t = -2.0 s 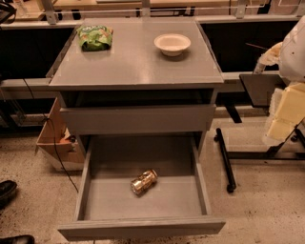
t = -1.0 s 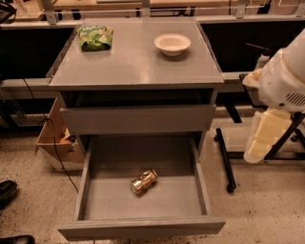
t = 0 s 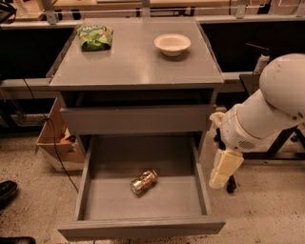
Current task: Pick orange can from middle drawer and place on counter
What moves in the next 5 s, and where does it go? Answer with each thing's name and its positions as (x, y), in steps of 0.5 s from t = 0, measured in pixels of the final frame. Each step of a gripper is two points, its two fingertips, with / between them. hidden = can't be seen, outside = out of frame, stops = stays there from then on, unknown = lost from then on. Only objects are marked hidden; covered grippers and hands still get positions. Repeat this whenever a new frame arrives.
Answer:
robot gripper with yellow padded fingers: (213, 186)/(211, 117) (200, 195)/(199, 131) (187, 203)/(187, 144) (174, 206)/(174, 153) (165, 208)/(166, 157) (158, 209)/(160, 160) (152, 209)/(153, 162) (144, 203)/(146, 159) (137, 196)/(141, 155) (139, 196)/(142, 160) (137, 190)/(140, 166)

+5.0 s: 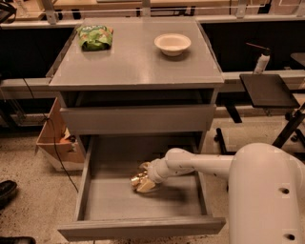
orange can: (144, 180) (144, 178) (145, 176) (155, 171) (165, 166) (173, 159) (175, 154) (175, 136) (176, 112) (177, 89) (174, 72)
robot gripper with yellow padded fingers: (137, 190)/(140, 166) (138, 187)/(141, 170) (140, 186)/(142, 170) (150, 181)/(152, 165) (160, 177)/(162, 160) (168, 169)/(170, 150) (170, 165)/(172, 145) (170, 146)/(172, 126) (172, 124)/(173, 102) (173, 102)/(175, 79) (170, 85)/(172, 60)

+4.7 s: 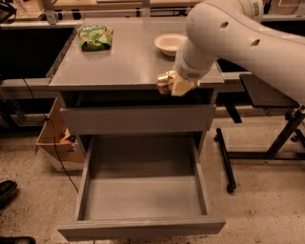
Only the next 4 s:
orange can: (178, 81) (172, 67) (166, 58) (162, 57) (163, 62) (164, 60) stops
robot gripper with yellow padded fingers: (173, 94)/(175, 71) (168, 80)/(170, 54) (163, 71)/(163, 46) (159, 68)/(158, 44) (158, 72)/(162, 51) (158, 71)/(166, 44) (158, 73)/(169, 32) (161, 76)/(172, 29) (170, 79)/(182, 24)

